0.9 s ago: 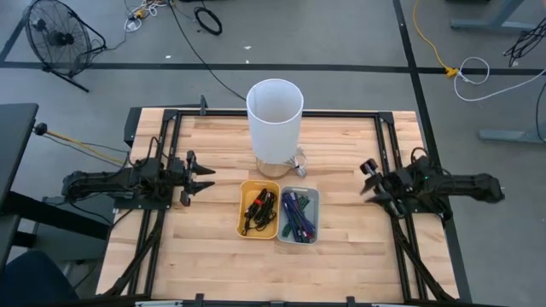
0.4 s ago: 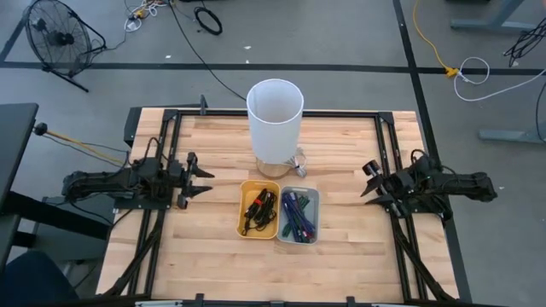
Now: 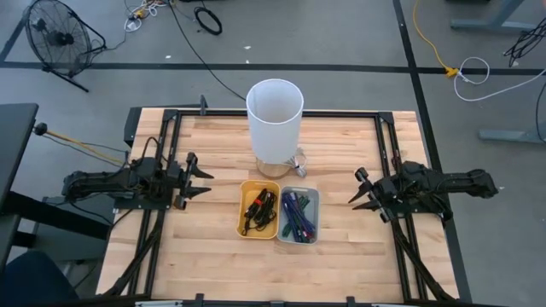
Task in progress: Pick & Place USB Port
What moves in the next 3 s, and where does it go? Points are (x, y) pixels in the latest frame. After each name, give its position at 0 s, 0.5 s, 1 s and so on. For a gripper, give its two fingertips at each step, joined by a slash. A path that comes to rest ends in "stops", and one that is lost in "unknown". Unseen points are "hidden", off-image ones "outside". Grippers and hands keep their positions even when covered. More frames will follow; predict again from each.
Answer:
robot's right gripper: (353, 209)/(349, 203) (337, 188)/(337, 182) stops

